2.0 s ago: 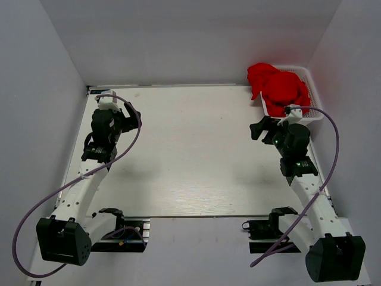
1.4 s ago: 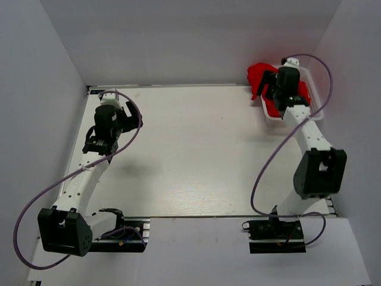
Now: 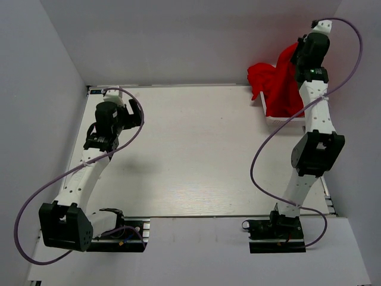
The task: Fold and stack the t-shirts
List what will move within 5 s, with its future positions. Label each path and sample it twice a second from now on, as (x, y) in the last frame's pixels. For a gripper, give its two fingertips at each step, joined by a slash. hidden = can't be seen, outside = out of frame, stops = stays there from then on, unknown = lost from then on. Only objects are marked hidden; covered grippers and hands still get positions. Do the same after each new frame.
red t-shirt: (285, 79) (272, 63) (223, 85) (191, 144) (189, 149) (189, 149) (189, 149) (189, 149) (189, 148) (190, 142) (197, 111)
robot's left gripper: (123, 116)/(142, 113) (124, 115)/(143, 113) (124, 121)/(142, 118) (126, 132)/(143, 127) (131, 137)/(148, 132) (133, 129)/(150, 125) (145, 148)/(159, 145) (160, 152)/(169, 152) (167, 153)/(167, 153) (164, 148)/(164, 148) (152, 84)/(152, 84)
robot's right gripper: (299, 53)/(299, 53) (290, 35)/(290, 35) (247, 37)/(247, 37) (196, 133)/(198, 131) (191, 129)/(203, 123) (221, 120)/(239, 117) (215, 144)/(231, 140) (206, 160)/(220, 157) (201, 150)/(214, 151) (206, 143)/(206, 143) (234, 88)/(234, 88)

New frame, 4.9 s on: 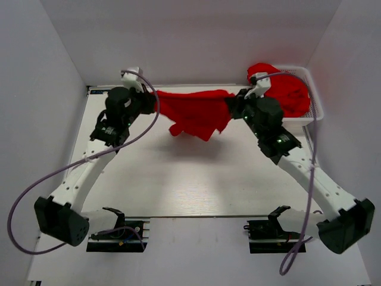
red t-shirt: (195, 111) (204, 109) (204, 112) (196, 119) (192, 123) (192, 123) (192, 123) (192, 123) (188, 116) (203, 105) (207, 109)
robot's left gripper: (155, 95)/(155, 95) (134, 75)/(134, 75) (137, 78)/(137, 78) (145, 125)/(160, 122) (131, 119)/(149, 113) (137, 144)/(154, 142) (142, 139)/(156, 139) (153, 134)/(153, 134) (152, 101)/(152, 101) (131, 65)/(131, 65) (89, 64)/(89, 64)
robot's right gripper: (228, 97)/(228, 97) (255, 73)/(255, 73) (250, 72)/(250, 72) (207, 111)/(222, 108) (215, 104)/(232, 103) (216, 150)/(232, 148) (213, 157)/(228, 156) (217, 158)/(219, 157) (228, 123)/(228, 123) (270, 70)/(270, 70) (331, 56)/(331, 56)

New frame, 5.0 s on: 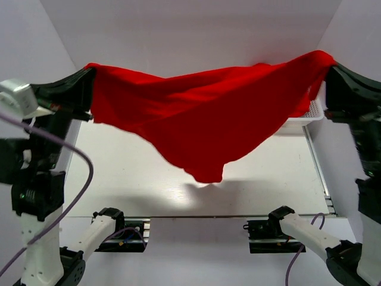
red t-shirt: (207, 108) (208, 134) (185, 148) (176, 148) (175, 147) (181, 144) (202, 148) (210, 150) stops
robot's left gripper: (92, 63)/(92, 63) (101, 69)/(101, 69) (135, 114)/(142, 112) (123, 112)/(140, 105) (123, 131)/(140, 123) (124, 136)/(141, 129) (134, 136)/(151, 132) (158, 131)/(172, 138) (157, 131)/(171, 139) (157, 132)/(172, 139) (159, 134)/(170, 138)
robot's right gripper: (326, 55)/(326, 55) (307, 30)/(307, 30) (217, 86)/(225, 84) (210, 99)/(226, 96) (199, 147)/(213, 144) (199, 156)/(215, 155) (236, 155)/(253, 159) (236, 136)/(254, 136) (235, 141)/(252, 141) (237, 142)/(254, 143) (239, 144)/(257, 145)

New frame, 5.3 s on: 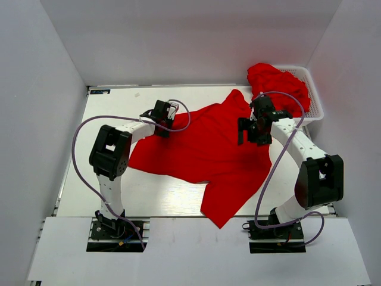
red t-shirt: (210, 150) (211, 150) (211, 148) (212, 148) (214, 147) (213, 146) (213, 144) (213, 144) (212, 144) (208, 147) (196, 152)
robot's left gripper: (165, 135)/(165, 135) (167, 132)/(167, 132) (168, 123)/(168, 123) (164, 120)/(164, 120) (155, 108)/(155, 108) (164, 97)/(164, 97) (154, 89)/(168, 87) (147, 78)/(163, 77) (161, 127)/(175, 125) (148, 141)/(164, 136) (131, 148)/(147, 140)
robot's right gripper: (239, 144)/(257, 145) (238, 150)/(255, 150) (235, 165)/(251, 166) (249, 170)/(249, 170) (257, 173)/(257, 173) (257, 173)/(257, 173) (253, 172)/(255, 173) (240, 150)/(258, 152) (234, 139)/(252, 142) (228, 142)/(244, 145) (217, 141)/(232, 141)

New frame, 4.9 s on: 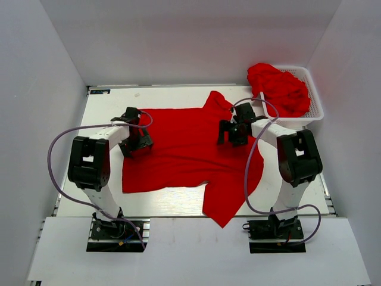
red t-shirt: (196, 152) (196, 152) (196, 150) (195, 135) (195, 132) stops
robot's left gripper: (133, 156)/(149, 149) (134, 118)/(150, 111) (139, 121)/(155, 116) (144, 102)/(158, 96) (141, 95)/(155, 90) (119, 126)/(135, 117) (117, 170)/(132, 159) (116, 167)/(130, 155) (126, 157)/(126, 157) stops
robot's right gripper: (218, 144)/(233, 145) (218, 110)/(234, 111) (221, 122)/(237, 123) (221, 104)/(235, 107) (222, 95)/(236, 95) (232, 131)/(250, 131) (236, 156)/(254, 157) (237, 157)/(254, 158) (237, 161)/(254, 162) (225, 184)/(241, 180) (219, 202)/(235, 194)

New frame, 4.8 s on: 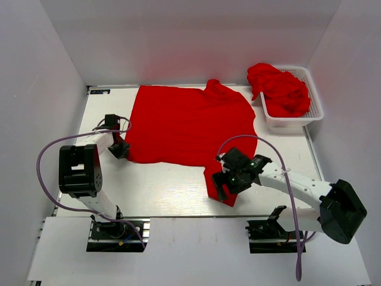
red t-shirt: (195, 132) (195, 132) (195, 131) (194, 128) (194, 124) (193, 120) (193, 117) (193, 115) (193, 115) (193, 115) (195, 138)
robot's left gripper: (126, 157)/(126, 157) (126, 157)/(126, 157) (126, 159)/(126, 159) (128, 146)/(128, 146) (130, 130)/(130, 130) (131, 119)/(131, 119) (132, 117)/(132, 117) (133, 114)/(134, 113) (125, 106)/(137, 95) (136, 122)/(148, 113) (132, 146)/(145, 136)
robot's right gripper: (219, 199)/(235, 192) (220, 205)/(235, 197) (227, 196)/(227, 196) (226, 170)/(226, 170) (228, 143)/(228, 143) (236, 126)/(236, 126) (239, 111)/(239, 111) (238, 102)/(239, 102) (229, 100)/(245, 100) (224, 125)/(239, 127) (230, 149)/(245, 154)

